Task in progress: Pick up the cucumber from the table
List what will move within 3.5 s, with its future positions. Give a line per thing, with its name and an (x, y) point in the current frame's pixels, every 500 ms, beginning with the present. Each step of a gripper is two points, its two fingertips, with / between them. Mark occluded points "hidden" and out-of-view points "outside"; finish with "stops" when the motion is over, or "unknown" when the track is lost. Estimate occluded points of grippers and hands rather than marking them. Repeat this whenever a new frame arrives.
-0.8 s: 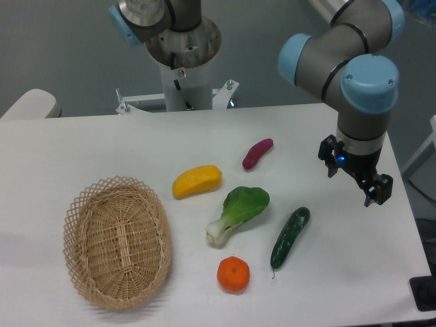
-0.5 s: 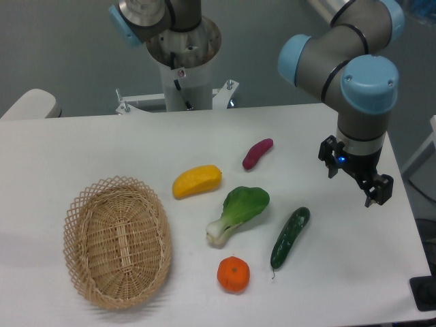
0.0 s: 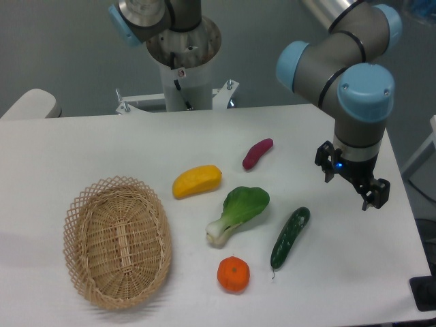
dark green cucumber: (290, 236) (290, 236) (290, 236) (290, 236) (291, 237) (294, 239) (299, 239) (302, 238)
gripper: (365, 206)/(331, 180) (358, 216)/(322, 194) (346, 232)/(310, 215) (318, 237)/(285, 218) (312, 238)/(280, 220) (303, 232)/(296, 228) (315, 235)/(308, 230) (299, 220)/(290, 215)

